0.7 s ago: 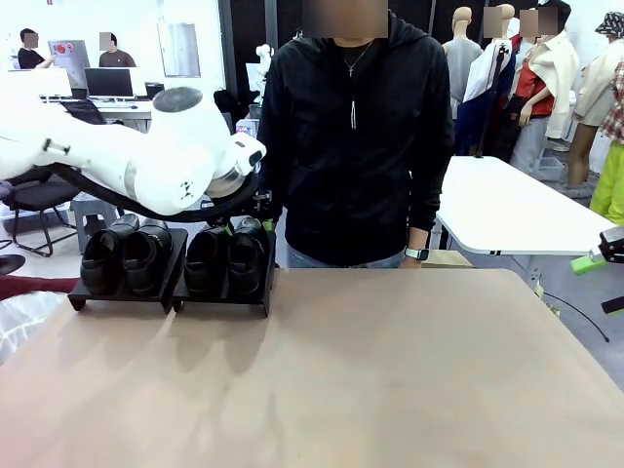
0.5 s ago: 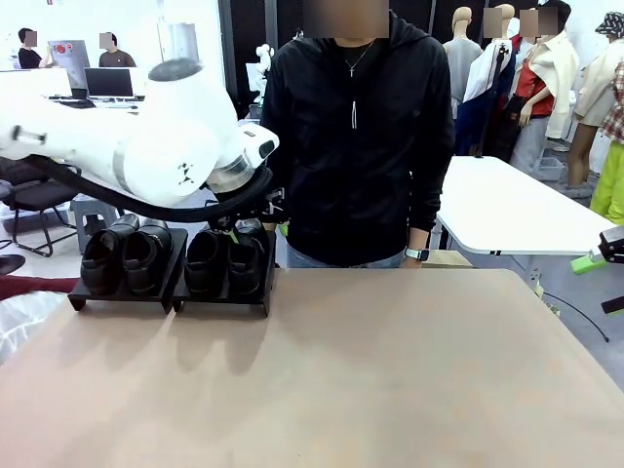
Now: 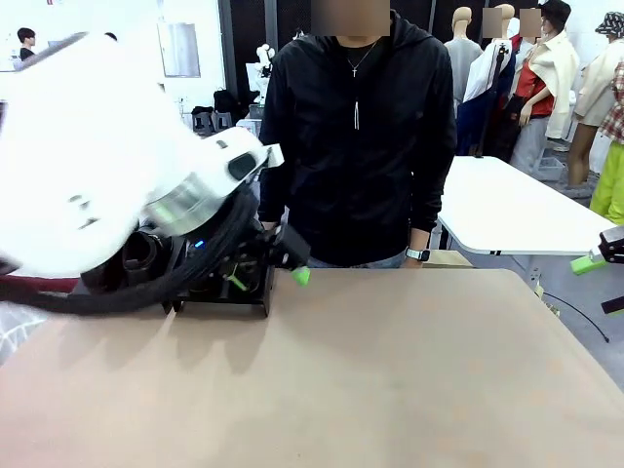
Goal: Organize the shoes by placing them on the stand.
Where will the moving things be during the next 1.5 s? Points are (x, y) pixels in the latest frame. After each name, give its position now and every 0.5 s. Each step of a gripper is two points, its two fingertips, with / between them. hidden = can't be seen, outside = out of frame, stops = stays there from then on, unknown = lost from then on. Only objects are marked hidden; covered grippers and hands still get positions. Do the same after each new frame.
robot's left gripper: (301, 283)/(250, 284) (146, 277)/(133, 291) (74, 290)/(67, 315) (73, 286)/(66, 310)

